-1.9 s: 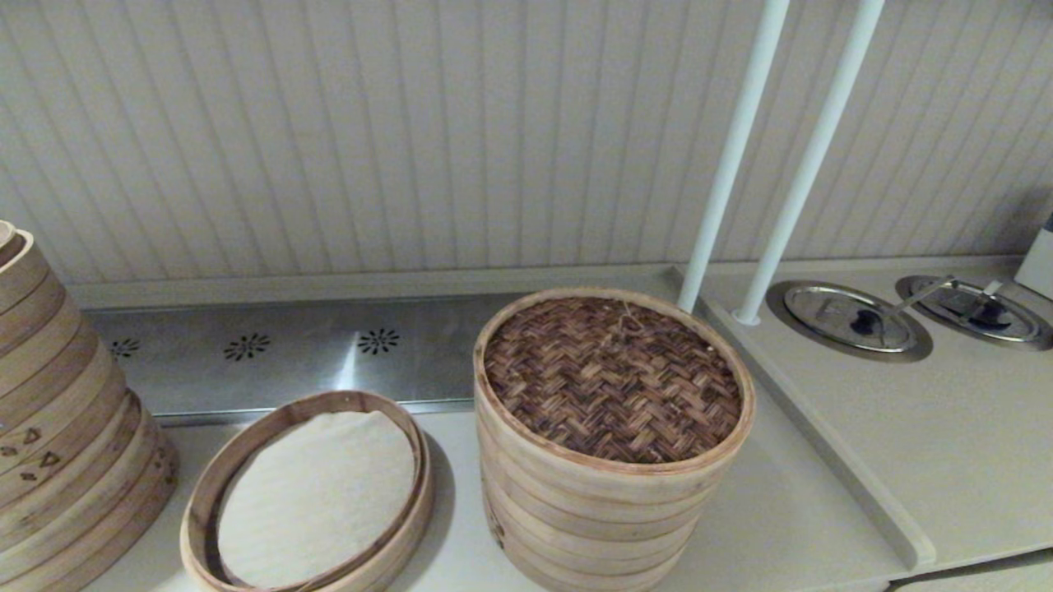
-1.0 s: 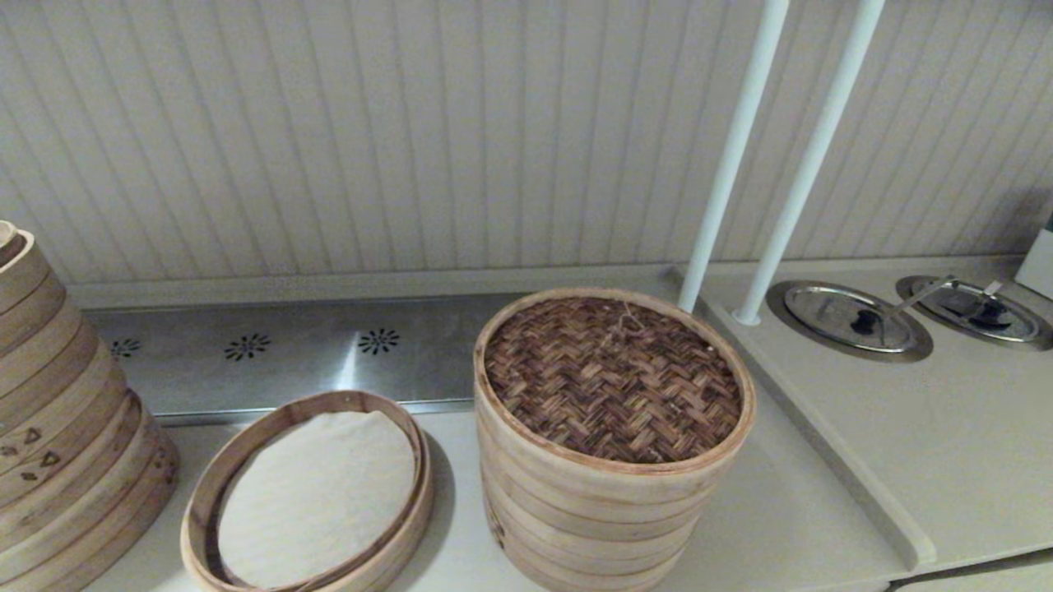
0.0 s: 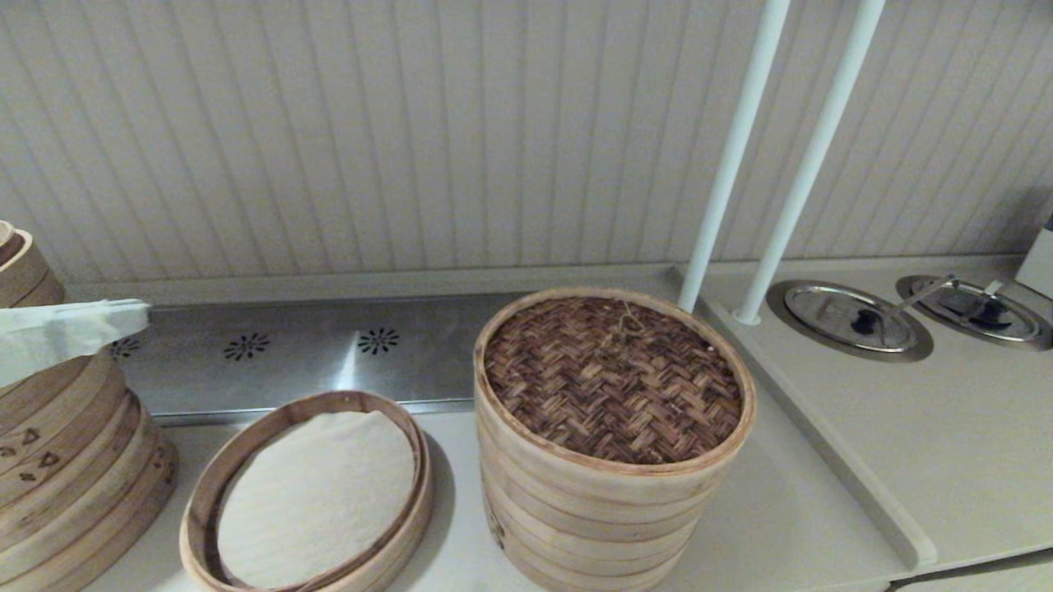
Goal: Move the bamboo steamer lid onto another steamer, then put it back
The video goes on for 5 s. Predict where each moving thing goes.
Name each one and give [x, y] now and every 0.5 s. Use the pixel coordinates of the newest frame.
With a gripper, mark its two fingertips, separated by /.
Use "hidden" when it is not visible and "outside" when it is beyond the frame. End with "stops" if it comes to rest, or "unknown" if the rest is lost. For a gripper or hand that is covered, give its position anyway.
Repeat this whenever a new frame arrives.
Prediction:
woven bamboo steamer lid: [614, 393] [614, 393] [614, 393] [614, 393] [614, 393] [614, 393] [614, 393] [614, 391] [615, 384] [613, 377] [604, 371]
robot's left gripper: [203, 322]/[204, 323] [447, 275]/[449, 276] [548, 295]/[601, 316] [607, 332]/[686, 375] [622, 343]/[709, 392] [621, 349]/[707, 397] [641, 357]/[680, 377] [658, 366]/[660, 367] [654, 349]/[656, 350] [653, 332]/[655, 333] [654, 332]/[656, 333]

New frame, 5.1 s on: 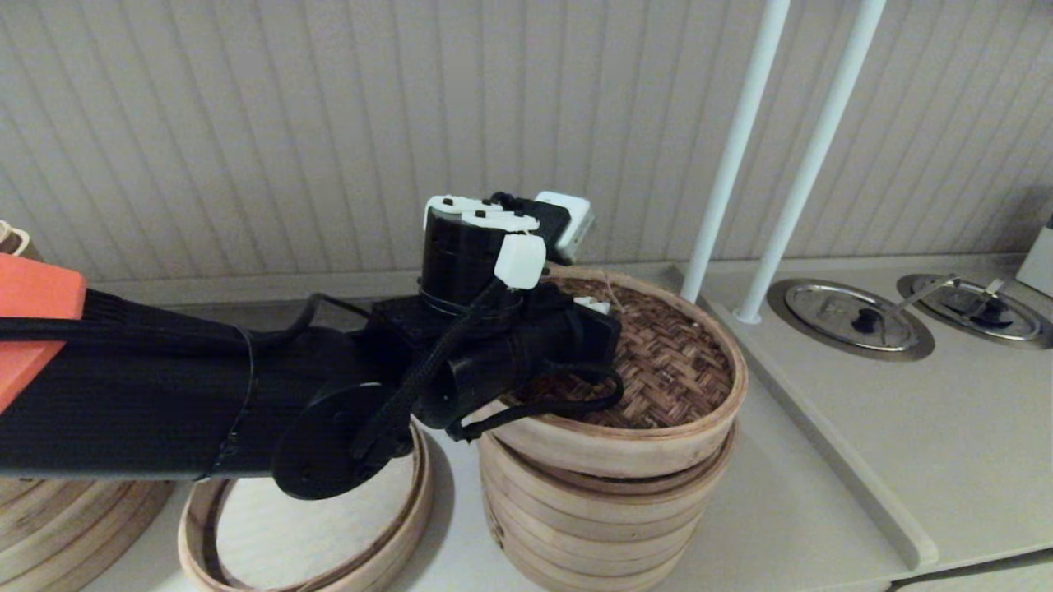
woven bamboo steamer lid: [602, 370] [570, 358] [469, 329] [371, 350] [313, 407] [296, 446] [296, 462] [296, 467] [296, 470] [296, 473] [295, 486]
robot's left gripper: [653, 327]/[655, 327] [628, 307]/[630, 307] [520, 266]/[522, 266] [416, 303]/[418, 304] [358, 357]/[360, 357] [353, 399]/[354, 399] [354, 418]/[356, 418] [357, 401]/[359, 401] [356, 404]/[357, 404] [353, 436]/[354, 436] [342, 481]/[343, 482]

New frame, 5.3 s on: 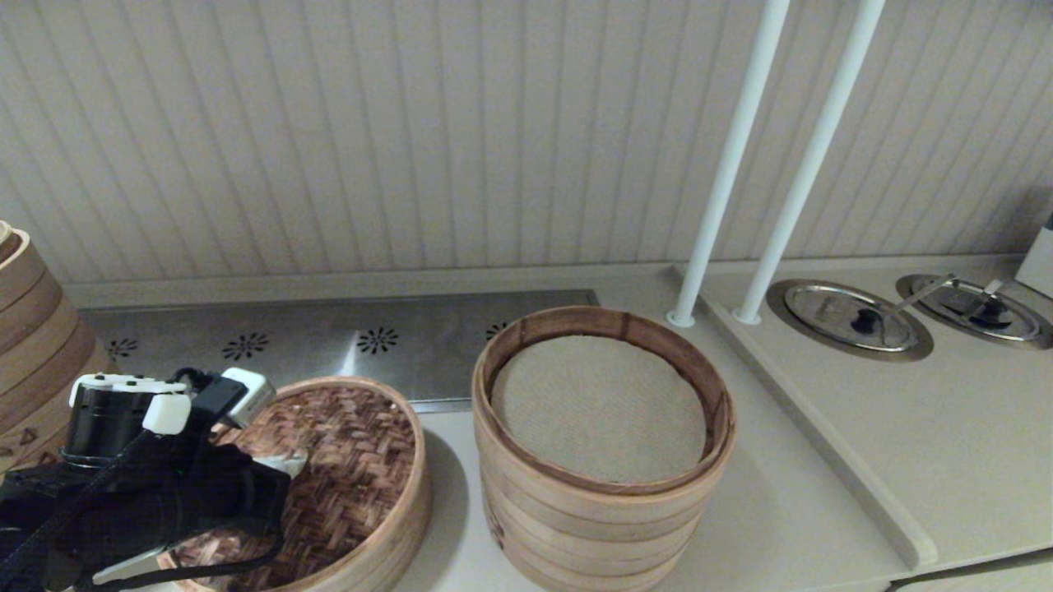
robot's left gripper: [338, 491]/[340, 492] [335, 488]/[344, 491] [318, 428]/[366, 443] [262, 396]/[314, 411] [183, 478]/[184, 479] outside outside outside stops

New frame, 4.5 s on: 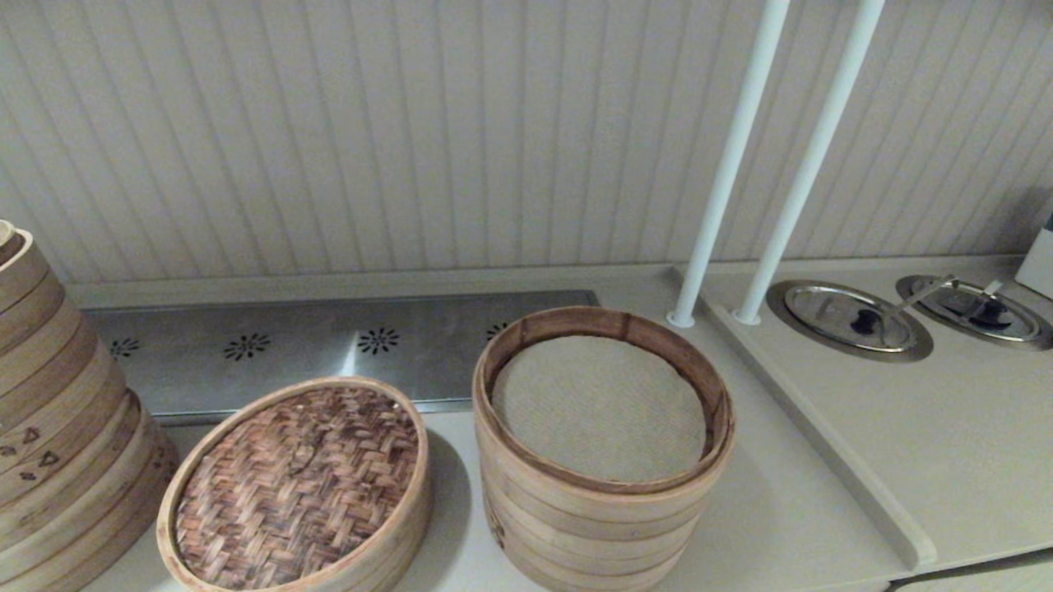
robot's left gripper: outside outside outside outside outside outside outside outside outside outside [210, 548]/[215, 550]

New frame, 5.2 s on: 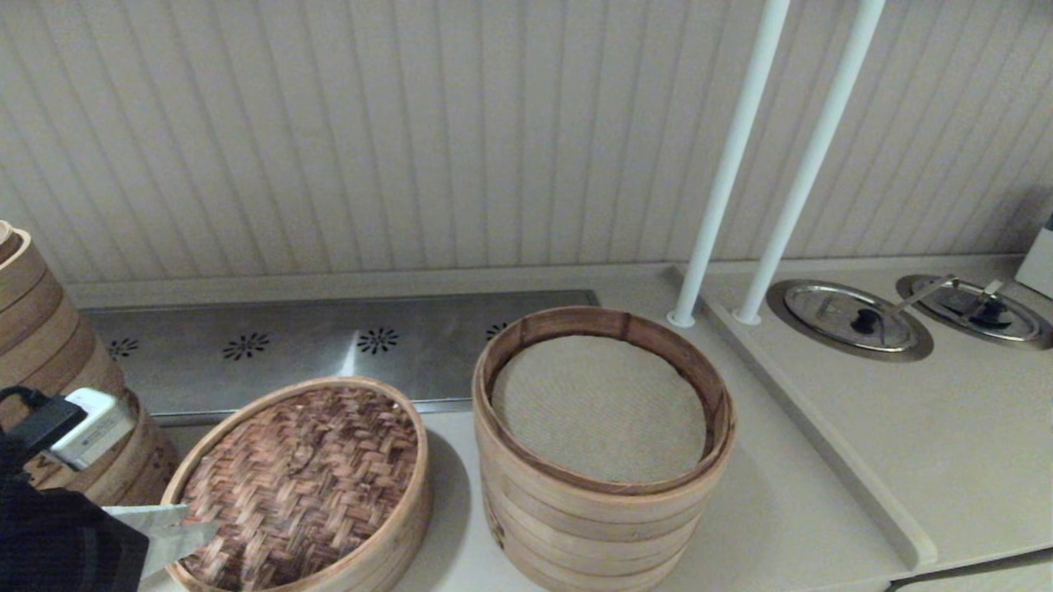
woven bamboo steamer lid: [295, 493] [295, 493] [295, 493] [295, 493] [294, 493] [293, 493] [293, 493] [288, 486] [283, 470] [287, 428] [315, 368]
robot's left gripper: [231, 523]/[257, 536] [270, 490]/[323, 519] [301, 461]/[366, 487] [320, 461]/[389, 487] [328, 466]/[369, 481] [349, 469]/[350, 470] [351, 460]/[352, 461] [345, 445]/[346, 446] [336, 440]/[338, 440] [334, 391]/[336, 391] [372, 317]/[373, 317]

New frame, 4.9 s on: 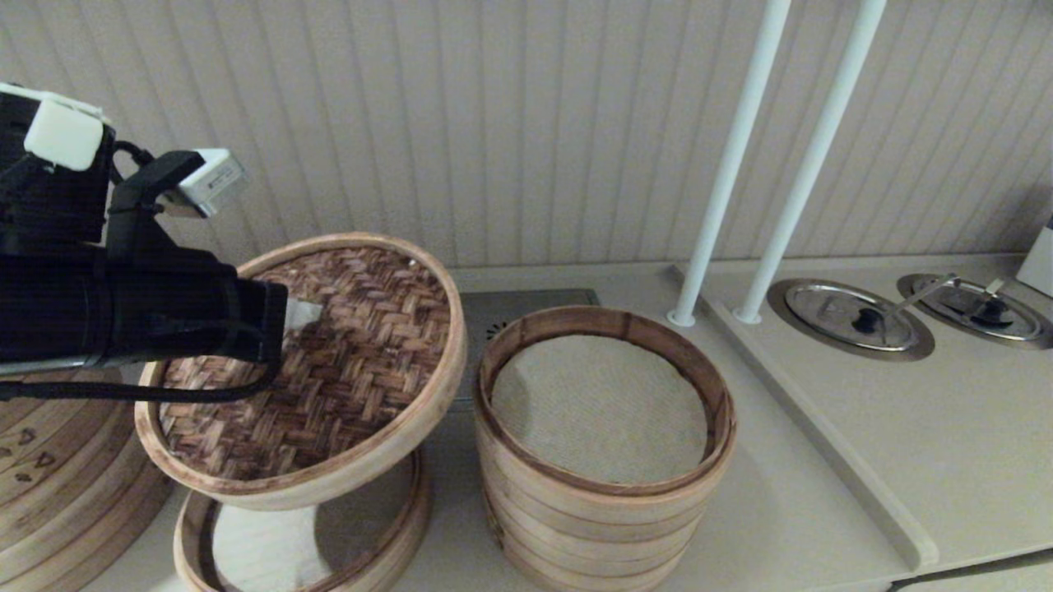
woven bamboo steamer lid: [301, 372] [402, 345] [513, 340] [571, 357] [607, 374] [611, 385] stops
robot's left gripper: [362, 324]/[363, 325] [457, 290]/[459, 290] [563, 290]/[565, 291] [631, 313]/[633, 313] [664, 338]/[666, 339] [664, 351]/[666, 352] [669, 331]/[671, 332] [667, 339]/[668, 340] [668, 348]/[669, 349] [659, 357]/[660, 358] [655, 355]/[656, 355]

